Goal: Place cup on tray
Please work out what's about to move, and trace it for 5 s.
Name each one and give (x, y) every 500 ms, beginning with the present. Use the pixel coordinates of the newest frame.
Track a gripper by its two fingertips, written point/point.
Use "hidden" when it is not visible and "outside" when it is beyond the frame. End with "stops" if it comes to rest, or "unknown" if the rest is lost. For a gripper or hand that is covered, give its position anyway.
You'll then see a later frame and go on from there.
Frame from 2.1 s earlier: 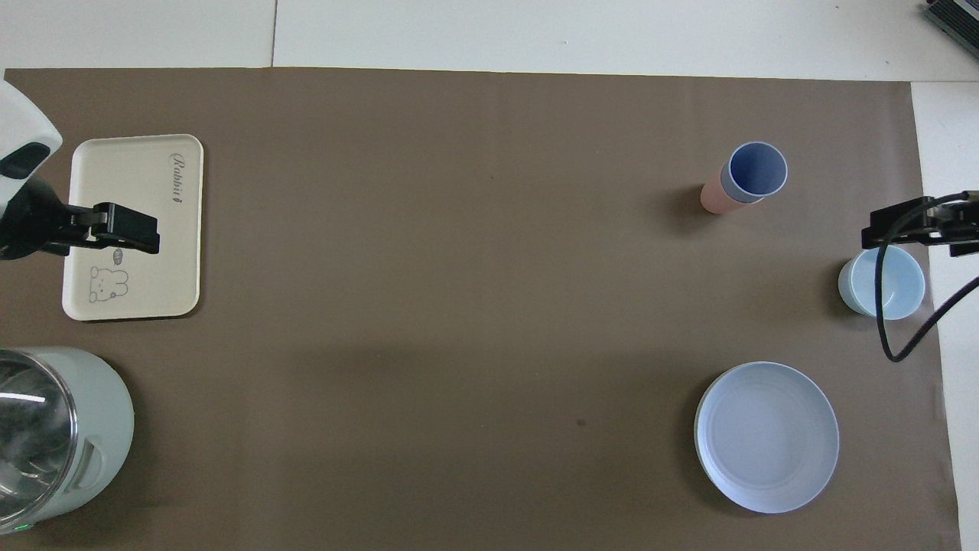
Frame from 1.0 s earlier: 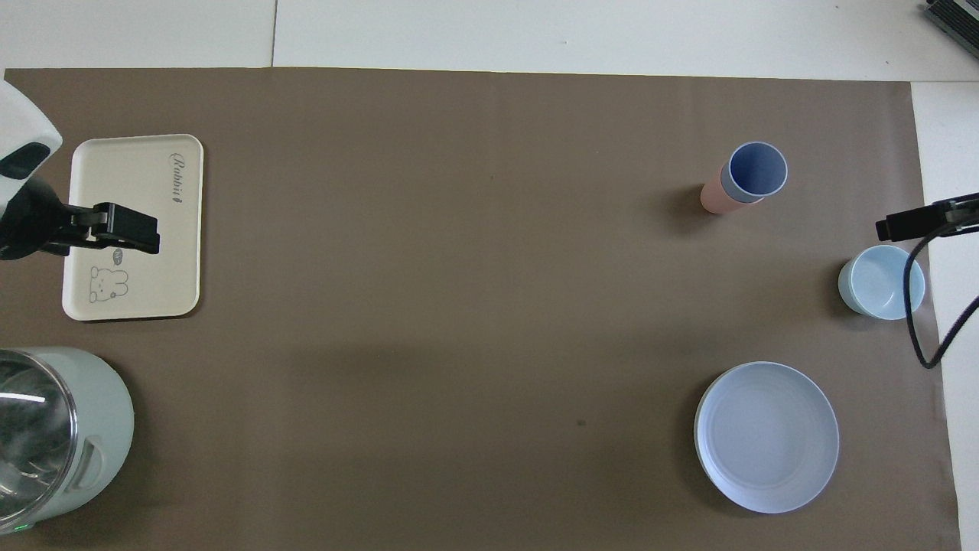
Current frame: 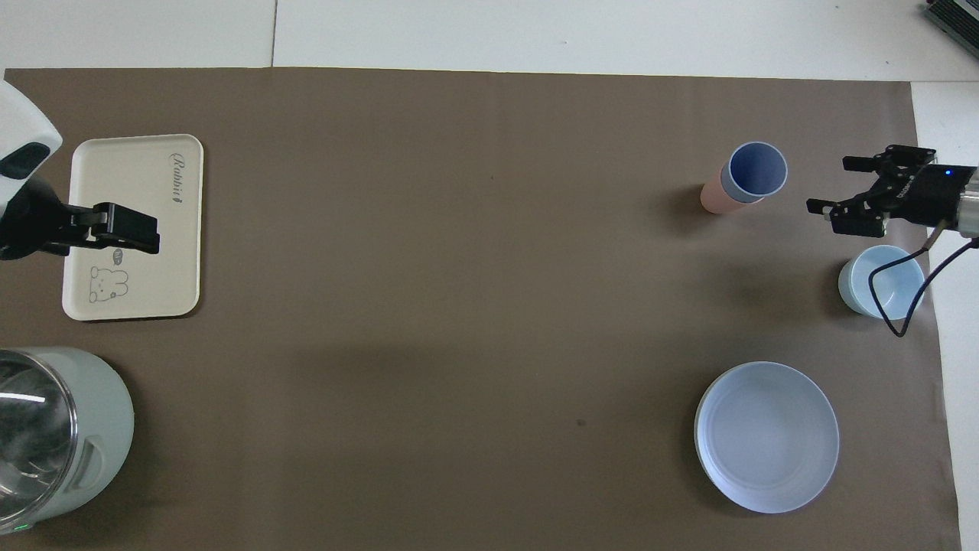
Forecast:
blue cup: (746, 176) (746, 176) (746, 176) (743, 176) (740, 176) (738, 178) (734, 177) (728, 158) (681, 149) (608, 182) (573, 207)
pink cup: (733, 185) (733, 185) (732, 186) (728, 187) (725, 187) (723, 189) (720, 188) (715, 173) (682, 167) (635, 185) hidden
robot's left gripper: (148, 242)/(63, 245) (148, 242)/(63, 245) (148, 242)/(63, 245) (148, 242)/(63, 245) (148, 242)/(63, 245) (148, 242)/(63, 245) (148, 242)/(63, 245) (157, 242)/(72, 243) (209, 221)/(140, 230) (318, 149)/(270, 186) (475, 153)/(426, 193)
robot's right gripper: (845, 163)/(811, 202) (807, 167)/(778, 206) (778, 168)/(750, 204) (759, 175)/(734, 212) (742, 177)/(718, 216) (735, 167)/(708, 208) (725, 167)/(702, 202) (710, 141)/(683, 179) (691, 149)/(658, 194) (620, 184)/(587, 233) (605, 194)/(578, 251)

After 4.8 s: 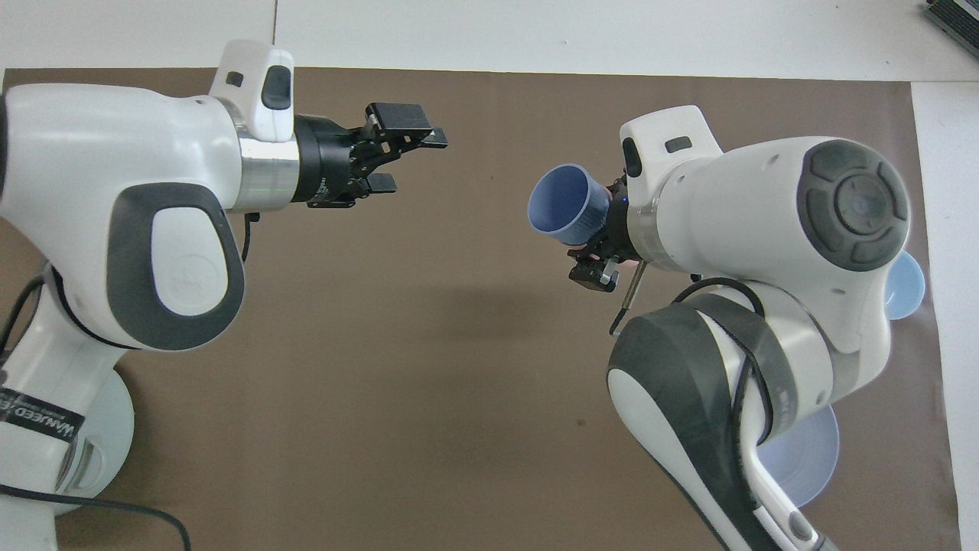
blue cup: (575, 207) (570, 208) (566, 210) (563, 210) (552, 202) (470, 175) (253, 157) (108, 178) (103, 208) (114, 214) (115, 214)
pink cup: hidden hidden hidden hidden hidden (583, 219) (623, 181) (681, 146) (719, 129) (734, 145) (731, 162)
robot's left gripper: (437, 136)/(391, 179) (513, 186)/(465, 218) (544, 222)/(516, 238) (530, 221)/(523, 226) (522, 215)/(518, 217) (399, 172)/(395, 175) (203, 136)/(199, 137) (39, 180)/(35, 180) (75, 207)/(71, 207) (85, 206)/(63, 205) (88, 191)/(30, 188)
robot's right gripper: (606, 196)/(578, 251) (594, 196)/(569, 253) (596, 194)/(570, 252) (595, 195)/(571, 252) (594, 194)/(569, 251) (594, 190)/(569, 246) (631, 157)/(599, 210) (699, 123)/(666, 168) (725, 109)/(694, 146) (736, 123)/(709, 158) (732, 142)/(707, 175)

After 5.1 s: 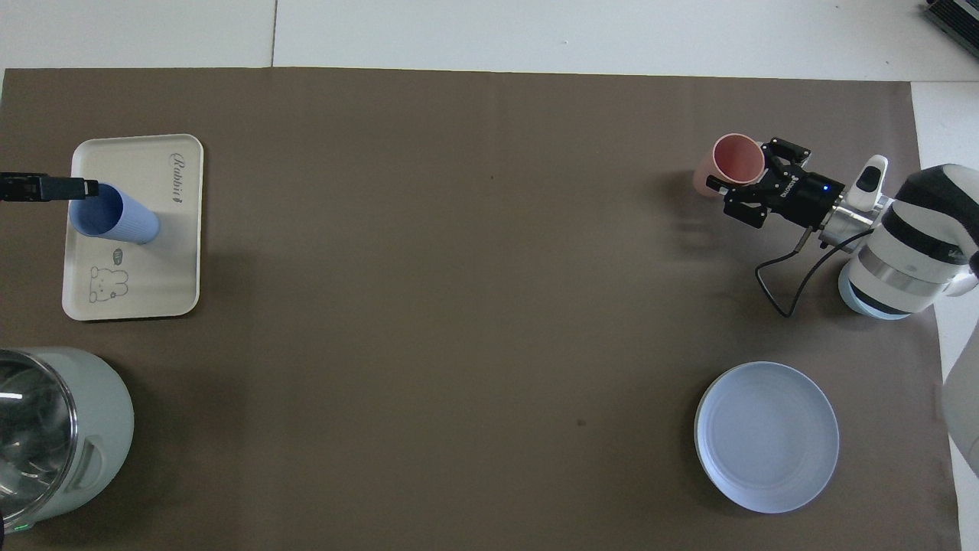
robot's left gripper: (86, 186)/(29, 184) (147, 180)/(80, 181) (160, 220)/(81, 220) (140, 246)/(57, 247) (123, 245)/(37, 247) (121, 245)/(36, 247) (120, 233)/(35, 236) stops
robot's right gripper: (732, 144)/(706, 177) (732, 150)/(705, 186) (741, 142)/(710, 183) (769, 119)/(735, 156) (787, 131)/(748, 163) (838, 175)/(782, 199) (890, 217)/(818, 228) (950, 248)/(867, 249) (944, 256)/(862, 257) (908, 257)/(826, 257) (922, 259)/(839, 258)

